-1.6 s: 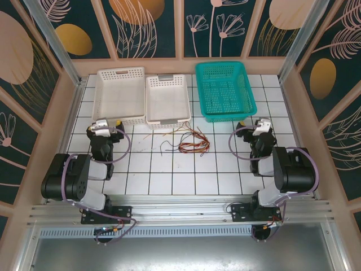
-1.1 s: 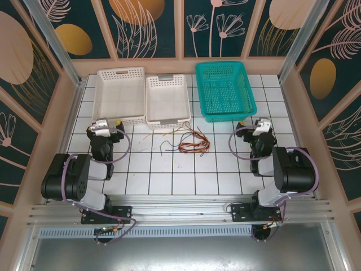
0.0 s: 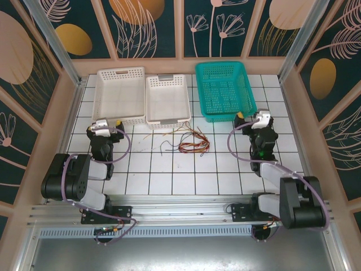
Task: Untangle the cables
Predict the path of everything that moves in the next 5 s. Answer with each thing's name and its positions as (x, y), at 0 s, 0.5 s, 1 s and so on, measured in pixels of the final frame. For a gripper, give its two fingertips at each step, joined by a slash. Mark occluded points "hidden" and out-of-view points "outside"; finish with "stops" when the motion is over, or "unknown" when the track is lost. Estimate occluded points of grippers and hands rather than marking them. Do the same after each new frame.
robot's left gripper: (96, 124)/(116, 121) (96, 124)/(116, 121) (90, 118)/(111, 113) (93, 121)/(107, 110) (104, 127)/(116, 117) (122, 136)/(136, 128) (138, 138)/(154, 132) (145, 139)/(161, 135) (148, 139)/(163, 135) (152, 140)/(168, 137) (164, 142)/(178, 141)
robot's right gripper: (241, 113)/(261, 114) (247, 105)/(265, 111) (251, 105)/(265, 115) (233, 110)/(248, 117) (211, 117)/(228, 120) (200, 123)/(218, 124) (198, 127)/(213, 128) (197, 138)/(210, 139) (200, 142)/(210, 143) (203, 142)/(204, 142) (198, 135)/(199, 135)

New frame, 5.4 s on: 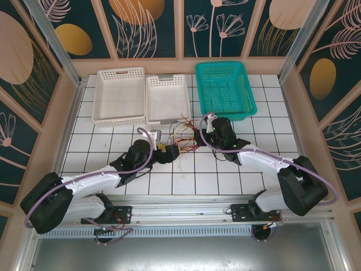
bundle of red, yellow and black cables: (184, 137) (183, 138) (182, 138) (177, 137) (172, 134) (170, 133) (169, 134) (169, 134) (172, 137) (177, 140) (181, 138)
thin black cable: (182, 135) (179, 136) (179, 136) (174, 134) (170, 132) (168, 131) (168, 132) (167, 132) (169, 135) (173, 138) (177, 137)
robot's left gripper: (167, 147)/(179, 147) (175, 148)/(183, 149) (180, 148)/(180, 148) (173, 148)/(173, 148) (169, 143)/(169, 143) (168, 144)/(169, 144) (170, 145)/(170, 145) (169, 145)/(169, 145) (159, 144)/(167, 146) (160, 138)/(172, 140) (159, 139)/(175, 143)
robot's right gripper: (195, 133)/(196, 133) (191, 134)/(192, 134) (190, 134)/(190, 134) (192, 131)/(198, 131) (189, 149)/(194, 152) (184, 144)/(188, 147) (177, 138)/(180, 141) (178, 138)/(178, 138) (184, 134)/(184, 134) (186, 136)/(187, 136) (190, 136)/(191, 136)

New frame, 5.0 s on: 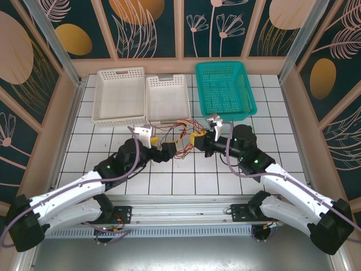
bundle of red, yellow and black cables: (181, 138) (182, 141) (183, 143) (182, 144) (182, 146) (187, 149) (189, 150) (185, 147) (181, 144) (182, 144) (186, 147)
thin black cable: (177, 137) (180, 141) (181, 142) (180, 143) (180, 145) (186, 148) (189, 150) (185, 149) (182, 148) stops
robot's left gripper: (159, 139)/(175, 142) (167, 141)/(180, 147) (169, 142)/(183, 148) (165, 135)/(180, 138) (169, 135)/(170, 135) (170, 141)/(170, 141) (171, 142)/(171, 142) (164, 137)/(164, 137) (162, 132)/(162, 132) stops
robot's right gripper: (190, 137)/(191, 136) (191, 141)/(191, 140) (189, 143)/(190, 142) (189, 143)/(189, 143) (196, 135)/(196, 134) (216, 135)/(216, 135) (222, 137)/(224, 138) (220, 130)/(227, 132) (202, 143)/(207, 143) (195, 151)/(202, 150) (198, 148)/(198, 148)

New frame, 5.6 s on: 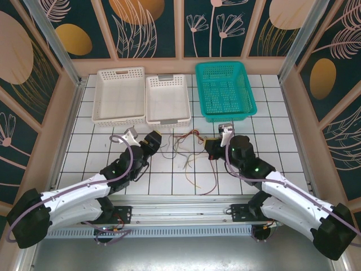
bundle of red, yellow and black cables: (192, 150) (195, 150) (197, 150) (199, 149) (199, 148) (200, 146) (199, 147) (196, 152) (193, 153) (185, 149) (179, 149)
thin black cable: (184, 148) (186, 144) (188, 139) (189, 136) (188, 133) (187, 130) (188, 127) (198, 118) (215, 106) (214, 82) (203, 70)
robot's left gripper: (151, 138)/(158, 132) (162, 144)/(171, 138) (174, 145)/(182, 142) (181, 158)/(189, 160) (189, 165)/(199, 169) (191, 160)/(203, 165) (199, 160)/(201, 160) (191, 168)/(191, 168) (182, 167)/(182, 167) (171, 159)/(171, 160) (163, 162)/(163, 162)
robot's right gripper: (205, 140)/(205, 140) (199, 137)/(199, 137) (202, 126)/(202, 126) (202, 117)/(202, 117) (200, 111)/(200, 111) (199, 104)/(199, 104) (199, 103)/(199, 103) (222, 88)/(222, 88) (245, 64)/(245, 64) (249, 31)/(249, 31) (243, 2)/(243, 2)

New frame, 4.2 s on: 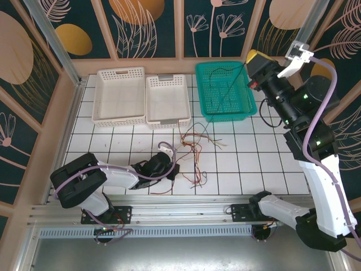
bundle of red, yellow and black cables: (192, 152) (180, 147) (179, 150) (177, 153) (176, 153) (174, 153) stops
thin black cable: (219, 98) (212, 71) (198, 69) (183, 70) (169, 86) (171, 99) (166, 101) (167, 103) stops
robot's left gripper: (178, 166)/(178, 166) (168, 159)/(168, 159) (162, 162)/(162, 162) (161, 161)/(162, 161) (160, 160)/(161, 160) (160, 154)/(160, 154) (161, 151)/(161, 151) (161, 150)/(161, 150) (161, 149)/(162, 149) (162, 146)/(163, 146) (164, 143)/(164, 143)
robot's right gripper: (252, 53)/(252, 53) (244, 13)/(244, 13) (231, 6)/(231, 6) (198, 14)/(198, 14) (185, 38)/(185, 38) (169, 73)/(169, 73) (171, 94)/(171, 94) (165, 95)/(169, 95) (167, 96)/(175, 95) (173, 145)/(180, 142) (176, 157)/(181, 155)

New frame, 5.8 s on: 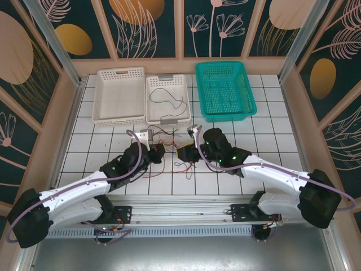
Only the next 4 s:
bundle of red, yellow and black cables: (173, 152) (175, 151) (176, 150) (179, 150) (183, 150) (186, 151) (187, 153) (186, 148) (190, 145)
robot's left gripper: (163, 145)/(163, 145) (168, 144)/(168, 144) (170, 143)/(170, 143) (173, 144)/(173, 144) (176, 147)/(177, 147) (178, 150)/(179, 150) (177, 155)/(184, 158) (186, 166)/(192, 170) (194, 159)/(202, 162)
robot's right gripper: (177, 151)/(183, 147) (177, 149)/(184, 145) (179, 149)/(188, 143) (185, 141)/(193, 138) (186, 138)/(186, 138) (191, 133)/(191, 133) (191, 131)/(191, 131) (190, 124)/(190, 124) (189, 118)/(189, 118)

